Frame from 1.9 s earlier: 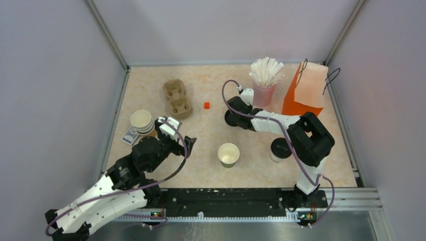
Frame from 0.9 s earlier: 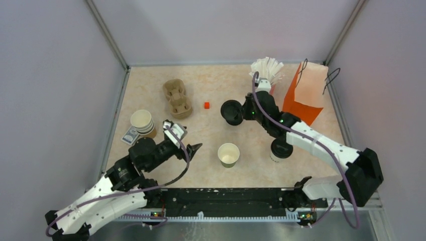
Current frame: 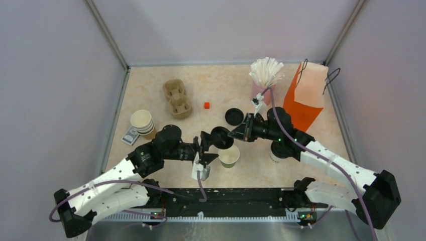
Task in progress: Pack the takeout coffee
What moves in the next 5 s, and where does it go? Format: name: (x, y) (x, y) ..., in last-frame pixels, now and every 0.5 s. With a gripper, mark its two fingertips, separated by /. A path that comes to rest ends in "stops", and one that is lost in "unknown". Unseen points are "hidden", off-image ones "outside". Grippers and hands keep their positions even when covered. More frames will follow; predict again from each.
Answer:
black plastic lid: (222, 138) (218, 136) (215, 134) (209, 147) (200, 170) (198, 176) (198, 177) (198, 177) (199, 175) (210, 164) (221, 154)
robot's left gripper: (222, 140)/(219, 155) (222, 146)/(221, 149) (219, 133)/(220, 136) (220, 128)/(221, 130) (192, 129)/(208, 130) (182, 167)/(201, 164) (185, 181)/(203, 176) (190, 176)/(208, 174) (189, 175)/(207, 173) (188, 167)/(205, 167) (202, 143)/(219, 148)
robot's right gripper: (229, 134)/(229, 134) (227, 134)/(229, 134) (242, 128)/(247, 125) (223, 156)/(232, 133) (230, 138)/(244, 122) (234, 133)/(250, 122) (235, 133)/(251, 123) (236, 134)/(251, 124) (239, 134)/(255, 125) (242, 134)/(258, 125) (249, 133)/(265, 127)

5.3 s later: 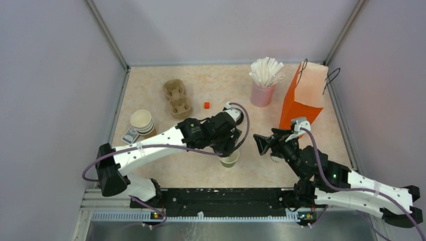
black plastic lid: (228, 146) (228, 152) stops
robot's left gripper: (216, 140)/(232, 149) (224, 144)/(238, 155) (224, 142)/(238, 153) (221, 146)/(235, 157) (222, 147)/(236, 158) (222, 146)/(237, 159) (224, 139)/(241, 151) (185, 121)/(204, 124) (192, 143)/(205, 149) (204, 159)/(211, 163) (210, 165)/(214, 166)
robot's right gripper: (255, 134)/(271, 129) (258, 133)/(274, 129) (258, 133)/(274, 129) (258, 133)/(274, 129) (258, 133)/(274, 129) (259, 133)/(275, 129) (260, 134)/(275, 129) (232, 151)/(245, 144) (224, 151)/(235, 142) stops

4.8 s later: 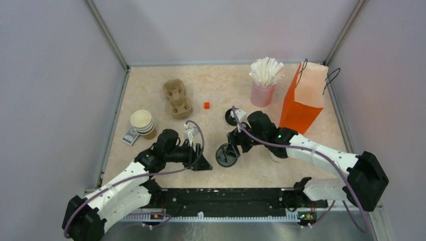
black plastic lid: (226, 155) (227, 155) (227, 153) (226, 153) (226, 152) (225, 152) (224, 150) (224, 150) (224, 150) (225, 148) (226, 146)
robot's left gripper: (206, 165)/(212, 167) (213, 164)/(217, 166) (217, 164)/(221, 165) (213, 154)/(221, 158) (211, 145)/(221, 149) (211, 144)/(219, 148) (211, 143)/(219, 147) (209, 137)/(221, 142) (209, 154)/(214, 157) (214, 151)/(218, 153) (213, 144)/(219, 146)
robot's right gripper: (226, 152)/(234, 144) (227, 151)/(234, 144) (228, 148)/(233, 144) (228, 147)/(232, 143) (228, 145)/(234, 141) (230, 145)/(234, 142) (229, 143)/(234, 140) (229, 144)/(238, 139) (227, 144)/(233, 140) (229, 144)/(232, 143) (232, 141)/(235, 140)

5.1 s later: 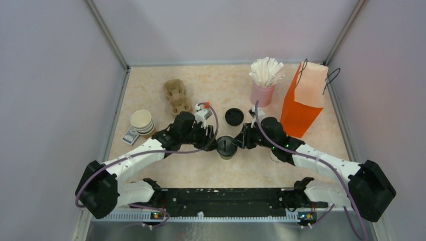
robot's right gripper: (232, 141)/(236, 140) (233, 141)/(237, 141) (236, 142)/(244, 142) (234, 136)/(243, 135) (234, 137)/(239, 136) (234, 137)/(237, 136) (235, 137)/(239, 136) (236, 137)/(239, 136) (238, 137)/(241, 137) stops

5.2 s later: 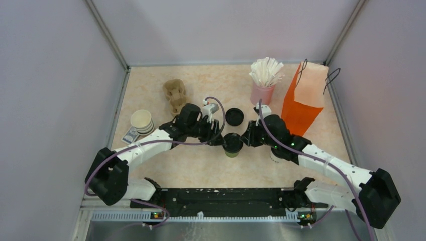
robot's left gripper: (220, 140)/(226, 143) (220, 141)/(226, 143) (220, 141)/(226, 143) (220, 141)/(226, 143) (220, 140)/(227, 143) (221, 140)/(227, 142) (222, 139)/(228, 141) (222, 138)/(228, 141) (223, 138)/(228, 141) (223, 134)/(229, 136) (222, 132)/(230, 135)
robot's right gripper: (241, 137)/(243, 137) (242, 138)/(245, 137) (236, 134)/(237, 134) (235, 140)/(235, 140) (236, 140)/(237, 140) (237, 140)/(237, 140) (235, 132)/(235, 132) (237, 133)/(237, 133) (238, 133)/(238, 133) (239, 132)/(240, 132) (242, 120)/(250, 120)

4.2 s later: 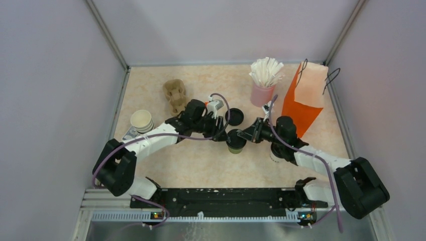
black plastic lid: (236, 138) (236, 137) (237, 136) (238, 136) (234, 136) (230, 136) (229, 135) stops
green paper cup: (236, 142) (236, 140) (237, 139) (237, 138) (234, 139) (230, 138) (229, 138) stops
robot's left gripper: (223, 136)/(229, 139) (223, 132)/(230, 135) (220, 129)/(228, 132) (210, 127)/(220, 130) (206, 128)/(215, 130) (206, 130)/(215, 132) (207, 128)/(216, 131) (211, 130)/(218, 132) stops
robot's right gripper: (238, 133)/(239, 133) (240, 126)/(244, 126) (249, 120)/(253, 120) (247, 130)/(250, 129) (245, 143)/(248, 143) (233, 147)/(237, 146) (223, 151)/(227, 149) (228, 125)/(229, 125) stops

